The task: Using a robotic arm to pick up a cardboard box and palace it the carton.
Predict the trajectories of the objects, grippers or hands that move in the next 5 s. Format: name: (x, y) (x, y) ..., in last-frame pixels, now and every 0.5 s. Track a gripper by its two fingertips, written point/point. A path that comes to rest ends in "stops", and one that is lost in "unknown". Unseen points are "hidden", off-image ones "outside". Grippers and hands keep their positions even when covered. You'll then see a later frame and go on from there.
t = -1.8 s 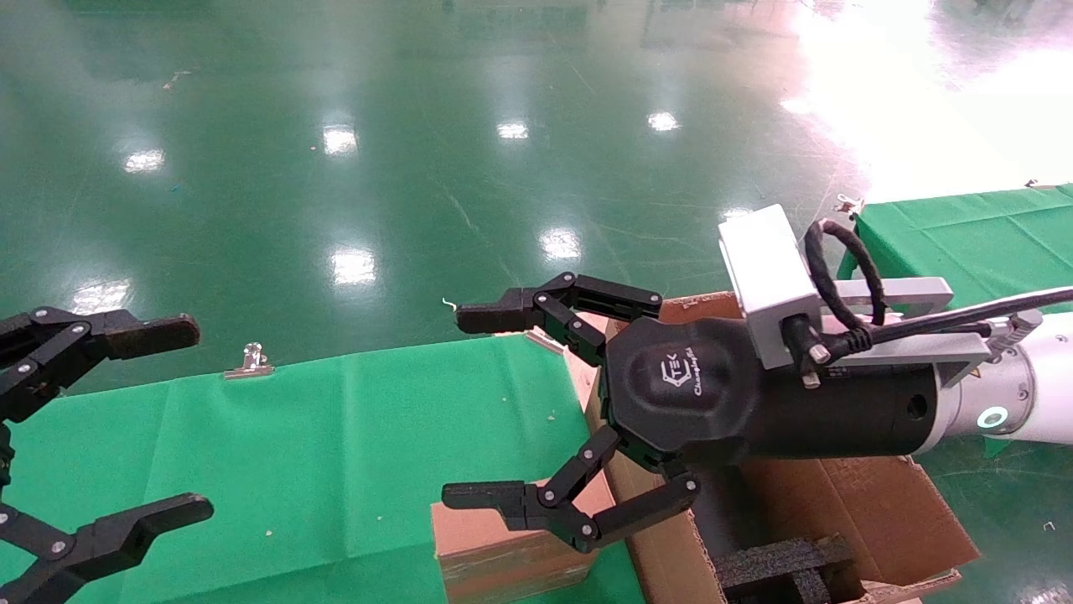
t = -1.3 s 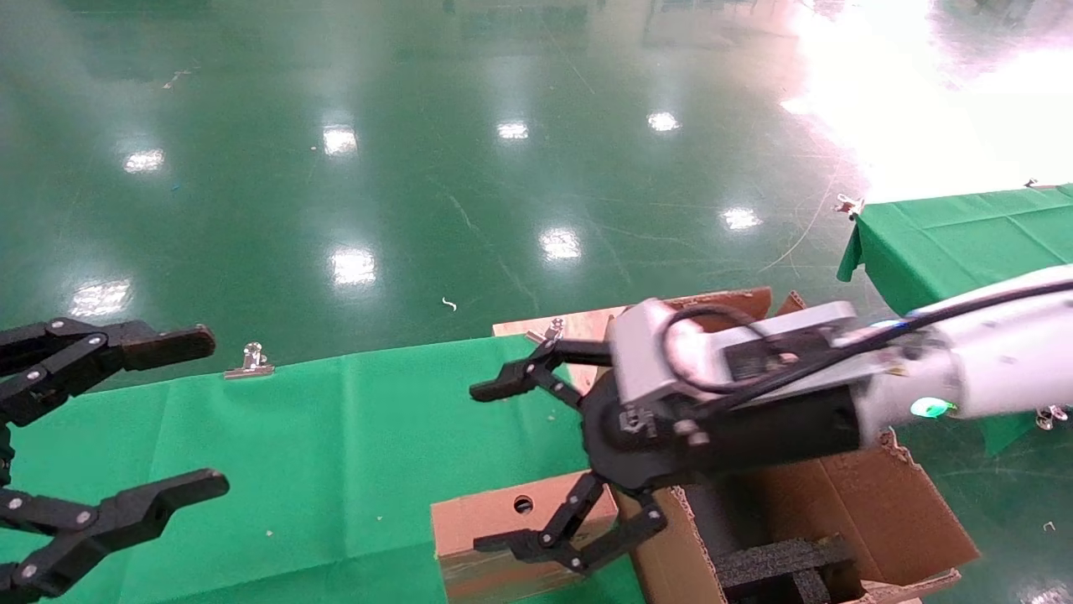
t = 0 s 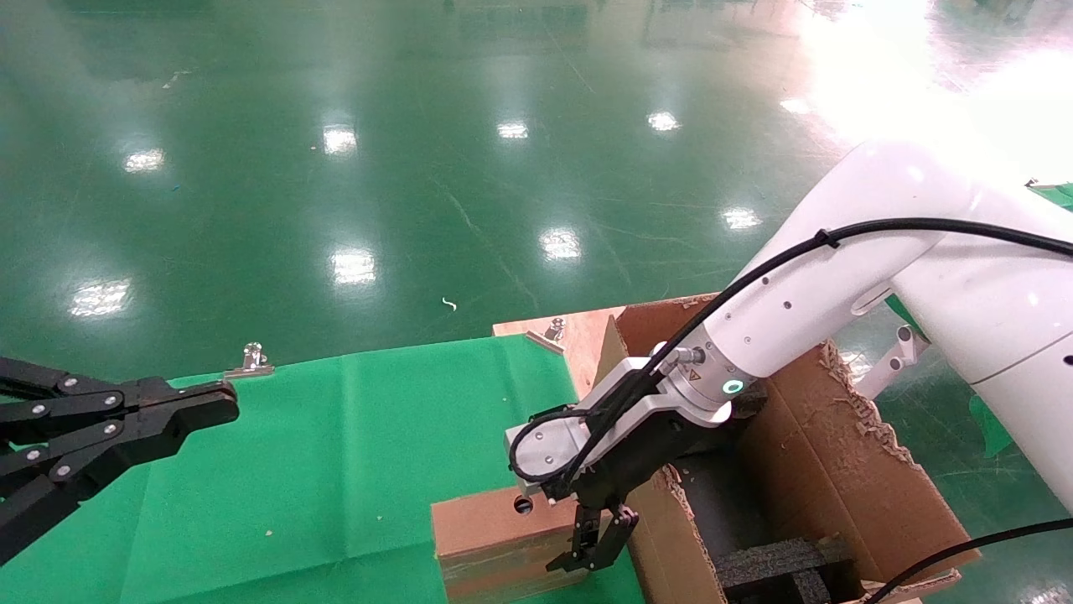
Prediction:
small brown cardboard box: (521, 539) (521, 539) (521, 539) (513, 521) (492, 473) (505, 359) (561, 250) (746, 238) (832, 350) (865, 394) (827, 397)
robot's left gripper: (103, 442)/(102, 433) (102, 444)/(101, 430) (98, 469)/(94, 409) (78, 513)/(72, 381) (57, 541)/(52, 368) stops
robot's right gripper: (551, 556)/(521, 478) (554, 564)/(521, 487) (550, 560)/(521, 491) (540, 547)/(523, 506) (516, 472)/(506, 442) (509, 292)/(500, 259) (598, 218)/(592, 184) (775, 236)/(774, 205) (858, 362)/(858, 337) (870, 368)/(881, 351) (856, 370)/(871, 361)

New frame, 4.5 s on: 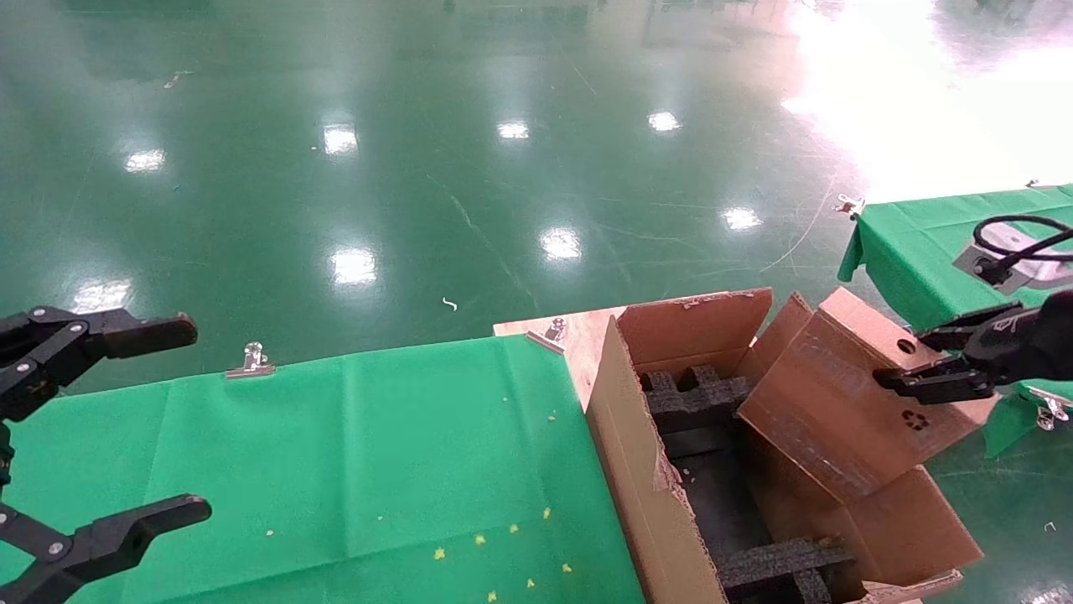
small brown cardboard box: (865, 394) (827, 397) (813, 401) (825, 414) (837, 426) (830, 446) (818, 454) (817, 444) (820, 431) (816, 446) (811, 461)
robot's right gripper: (870, 368)/(881, 351) (856, 370)/(871, 361) (849, 374)/(866, 367) (855, 379)/(874, 373) (853, 406)/(873, 400) (842, 426)/(861, 420) (823, 435)/(840, 429) (816, 423)/(831, 418) (824, 406)/(838, 401) (814, 426)/(828, 421) (806, 450)/(819, 444)

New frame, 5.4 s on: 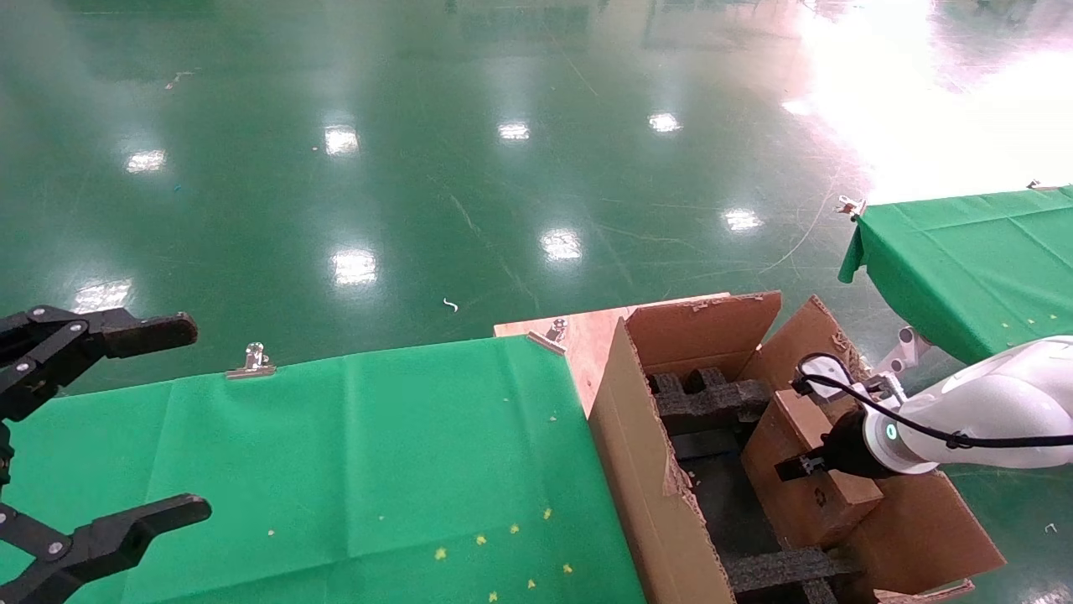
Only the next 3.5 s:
small brown cardboard box: (808, 473) (806, 477) (804, 477) (793, 482) (771, 486) stops
robot's right gripper: (806, 469)/(819, 464) (801, 475)/(814, 470) (798, 478)/(814, 471) (793, 478)/(824, 464) (773, 436)/(819, 418) (696, 316)/(749, 301) (650, 277)/(704, 271) (593, 312)/(644, 296)

